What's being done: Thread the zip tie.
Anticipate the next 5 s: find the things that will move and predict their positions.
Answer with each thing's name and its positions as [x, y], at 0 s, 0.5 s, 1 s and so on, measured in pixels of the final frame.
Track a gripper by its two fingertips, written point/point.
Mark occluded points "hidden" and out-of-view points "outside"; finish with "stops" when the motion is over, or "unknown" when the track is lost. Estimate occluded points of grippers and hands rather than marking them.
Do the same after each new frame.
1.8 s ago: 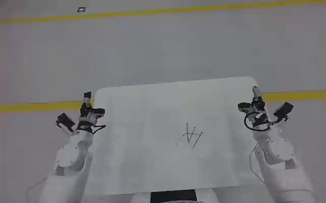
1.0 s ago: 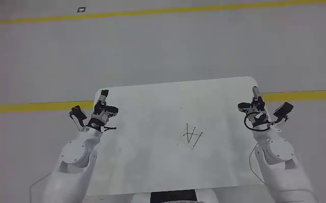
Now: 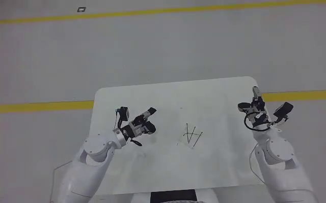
robot's left gripper: [153, 127]/[153, 109] [156, 135]/[161, 120] [155, 132]/[159, 117] [156, 133]/[161, 118] [158, 135]/[163, 121] stops
robot's right gripper: [256, 86]/[242, 104] [256, 86]/[242, 104] [223, 82]/[229, 94] [213, 86]/[223, 95] [192, 110]/[211, 109] [181, 127]/[202, 122] [178, 131]/[198, 127] [174, 138]/[194, 133] [172, 135]/[194, 130] stops

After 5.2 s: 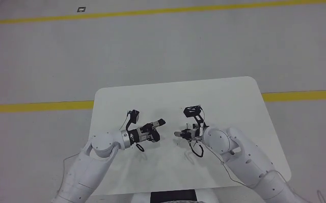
black zip tie: [187, 133] [187, 133] [187, 133] [187, 133] [187, 133] [187, 133] [185, 131] [184, 129] [182, 128] [180, 130] [180, 123]
robot's right gripper: [174, 134]/[195, 129] [181, 132]/[189, 131] [183, 131]/[189, 130] [186, 130]/[189, 129] [185, 131]/[189, 130] [185, 131]/[187, 131] [187, 127]/[187, 127] [184, 125]/[185, 125] [181, 126]/[181, 126] [179, 128]/[179, 128] [179, 121]/[180, 121]

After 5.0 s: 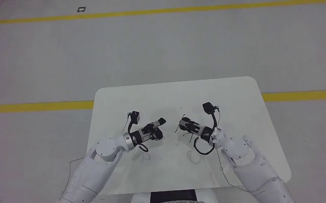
black zip tie: [180, 123] [180, 122] [178, 121] [177, 122] [178, 122] [177, 123] [174, 123] [169, 125] [166, 132] [163, 137] [160, 142]
robot's left gripper: [160, 133]/[163, 120] [164, 133]/[165, 121] [166, 133]/[164, 122] [167, 132]/[166, 121] [169, 129]/[170, 124] [170, 129]/[171, 126] [171, 128]/[171, 128] [166, 127]/[166, 127] [163, 133]/[163, 133] [155, 139]/[155, 139] [155, 143]/[155, 143]
robot's right gripper: [179, 121]/[180, 121] [179, 119]/[180, 119] [179, 119]/[179, 119] [178, 120]/[178, 120] [179, 119]/[179, 120] [178, 120]/[178, 120] [175, 121]/[175, 122] [179, 116]/[183, 123] [180, 119]/[184, 130] [188, 120]/[179, 137] [184, 123]/[174, 141]

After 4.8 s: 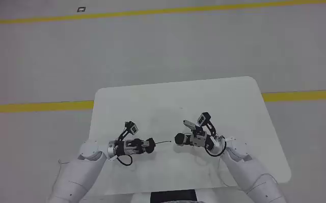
black zip tie: [160, 143] [160, 142] [160, 142] [160, 141] [162, 140] [165, 138] [164, 138] [158, 142] [154, 143] [152, 143] [155, 139]
robot's left gripper: [155, 144]/[155, 144] [155, 143]/[155, 143] [155, 143]/[155, 143] [155, 143]/[155, 143] [155, 144]/[154, 142] [154, 150]/[148, 137] [154, 150]/[149, 137] [156, 151]/[150, 140] [159, 151]/[153, 140] stops
robot's right gripper: [185, 120]/[175, 139] [181, 128]/[173, 145] [169, 138]/[169, 140] [169, 138]/[169, 139] [171, 138]/[171, 138] [172, 134]/[172, 134] [172, 134]/[172, 134] [165, 138]/[165, 139] [162, 140]/[162, 140] [160, 140]/[160, 140] [163, 136]/[163, 136]

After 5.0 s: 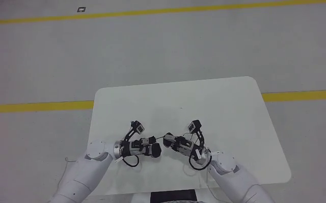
black zip tie: [155, 139] [153, 141] [153, 146] [153, 146] [153, 146] [152, 147] [150, 147] [149, 148] [149, 152] [148, 155] [148, 155]
robot's left gripper: [160, 151]/[153, 139] [161, 150]/[153, 138] [162, 148]/[159, 142] [162, 147]/[161, 144] [161, 147]/[161, 144] [161, 146]/[161, 145] [161, 146]/[161, 145] [155, 148]/[155, 148] [158, 153]/[158, 153] [156, 156]/[156, 156] [156, 156]/[156, 156]
robot's right gripper: [163, 136]/[163, 136] [161, 138]/[161, 138] [159, 142]/[159, 142] [163, 141]/[163, 141] [162, 145]/[162, 145] [162, 144]/[162, 144] [162, 144]/[162, 145] [169, 139]/[166, 150] [171, 138]/[166, 151] [170, 140]/[165, 153] [163, 146]/[162, 153]

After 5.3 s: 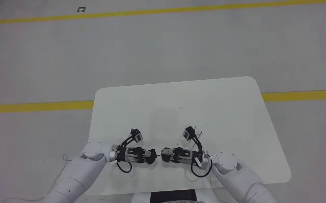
black zip tie: [148, 155] [149, 155] [149, 155] [149, 155] [150, 155] [151, 155] [153, 154] [154, 149] [156, 143] stops
robot's left gripper: [156, 156]/[156, 156] [156, 156]/[156, 156] [156, 156]/[156, 156] [156, 156]/[156, 156] [156, 156]/[156, 156] [156, 156]/[156, 156] [156, 160]/[154, 151] [154, 162]/[150, 148] [156, 152]/[151, 138] [158, 152]/[153, 138] [159, 151]/[156, 141]
robot's right gripper: [161, 151]/[161, 153] [160, 155]/[160, 155] [159, 155]/[159, 157] [159, 155]/[159, 156] [159, 155]/[159, 156] [159, 154]/[159, 154] [161, 151]/[161, 151] [162, 148]/[162, 148] [165, 139]/[165, 139] stops

